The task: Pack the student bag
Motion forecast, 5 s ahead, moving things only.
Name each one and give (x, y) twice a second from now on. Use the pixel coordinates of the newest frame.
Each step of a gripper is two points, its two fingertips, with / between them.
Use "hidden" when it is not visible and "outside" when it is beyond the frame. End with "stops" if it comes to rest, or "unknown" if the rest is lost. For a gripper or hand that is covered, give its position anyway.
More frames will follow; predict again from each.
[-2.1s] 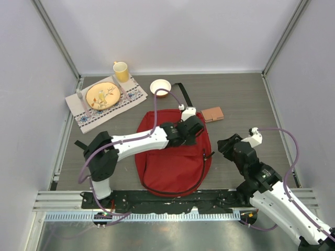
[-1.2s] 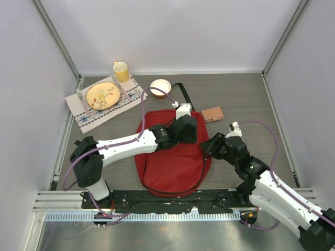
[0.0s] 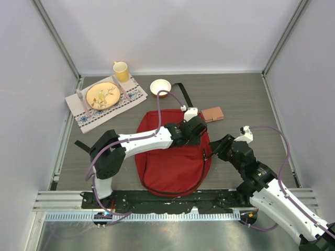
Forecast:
robot's right gripper: (210, 143)/(215, 147) (210, 143)/(216, 147) (207, 144)/(212, 147) (200, 143)/(205, 146) (202, 142)/(207, 145) (205, 142)/(209, 145) (208, 142)/(213, 145) (207, 143)/(212, 146) (203, 143)/(208, 146) (200, 143)/(205, 146) (200, 143)/(205, 145)

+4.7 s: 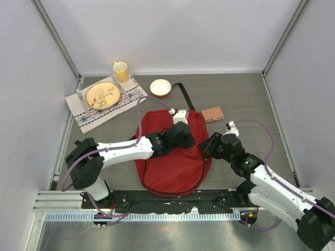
robot's left gripper: (194, 140)/(194, 140) (194, 140)/(194, 140) (194, 140)/(194, 140) (193, 141)/(195, 141) (191, 142)/(196, 142) (193, 143)/(195, 142) (194, 143)/(194, 143) (194, 141)/(194, 141) (193, 140)/(193, 140) (189, 140)/(189, 140) (161, 142)/(161, 142)
robot's right gripper: (200, 145)/(205, 148) (199, 141)/(205, 144) (195, 143)/(200, 145) (194, 144)/(199, 147) (195, 145)/(200, 147) (195, 146)/(200, 148) (195, 146)/(201, 149) (197, 144)/(202, 147) (194, 147)/(198, 149) stops

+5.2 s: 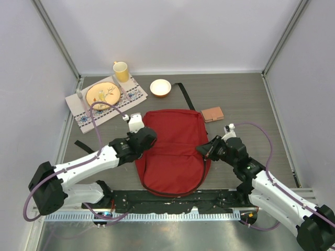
robot's left gripper: (145, 140)/(145, 140) (127, 148)/(145, 143) (120, 148)/(137, 142) (125, 149)/(142, 143) (139, 142)/(157, 140) (136, 142)/(154, 140) (136, 144)/(154, 142) (136, 145)/(154, 143) (135, 147)/(152, 144) stops
robot's right gripper: (197, 148)/(197, 148) (198, 147)/(203, 150) (210, 130)/(222, 136) (212, 123)/(224, 129) (212, 121)/(223, 129) (227, 110)/(234, 120) (220, 100)/(225, 107) (217, 106)/(222, 112) (216, 110)/(218, 112) stops

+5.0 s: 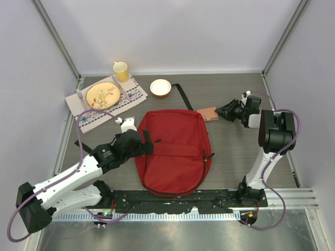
tan leather wallet: (208, 115) (208, 115) (213, 111) (226, 102) (203, 110) (185, 117) (181, 120) stops
robot's left gripper: (135, 148)/(153, 146) (135, 149)/(153, 146) (134, 148)/(151, 145) (133, 146)/(150, 142) (147, 133)/(161, 131) (158, 125)/(170, 123) (165, 126)/(175, 123) (171, 123)/(177, 121) (173, 122)/(174, 121) (170, 124)/(177, 122) (170, 122)/(176, 120)
robot's right gripper: (215, 111)/(216, 112) (215, 113)/(215, 114) (218, 112)/(218, 112) (232, 99)/(232, 99) (215, 100)/(215, 100) (192, 113)/(192, 113) stops

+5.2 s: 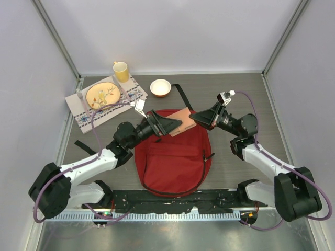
tan leather wallet: (181, 122) (179, 123) (174, 124) (169, 121) (170, 121) (171, 121) (172, 120) (179, 120) (197, 123) (213, 128) (214, 128)
robot's left gripper: (175, 123)/(180, 121) (176, 121)/(177, 121) (171, 121)/(172, 121) (167, 119)/(168, 118) (167, 120)/(169, 119) (169, 119)/(170, 119) (169, 120)/(170, 120) (167, 122)/(171, 120) (154, 123)/(169, 123) (158, 130)/(173, 138) (159, 131)/(173, 142)
robot's right gripper: (190, 116)/(190, 116) (189, 118)/(189, 118) (193, 118)/(196, 122) (179, 136)/(182, 140) (174, 129)/(176, 131) (174, 124)/(175, 126) (176, 120)/(175, 121) (177, 119)/(177, 119) (203, 125)/(204, 125) (216, 128)/(217, 128) (216, 129)/(217, 129)

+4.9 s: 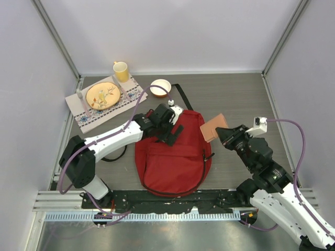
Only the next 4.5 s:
tan leather wallet: (215, 128) (208, 129) (207, 131) (207, 132) (206, 133) (206, 133) (206, 134) (207, 135) stops
robot's left gripper: (159, 131)/(173, 141) (158, 131)/(172, 141) (157, 130)/(171, 141) (162, 135)/(174, 149) (160, 137)/(173, 149) (161, 137)/(168, 143) (157, 133)/(170, 143) (164, 137)/(171, 144) (171, 144)/(171, 144) (173, 142)/(173, 142)
robot's right gripper: (217, 129)/(218, 129) (211, 130)/(212, 130) (210, 131)/(211, 132) (209, 132)/(210, 133) (208, 133)/(209, 134) (209, 133)/(210, 134) (209, 134)/(210, 135) stops

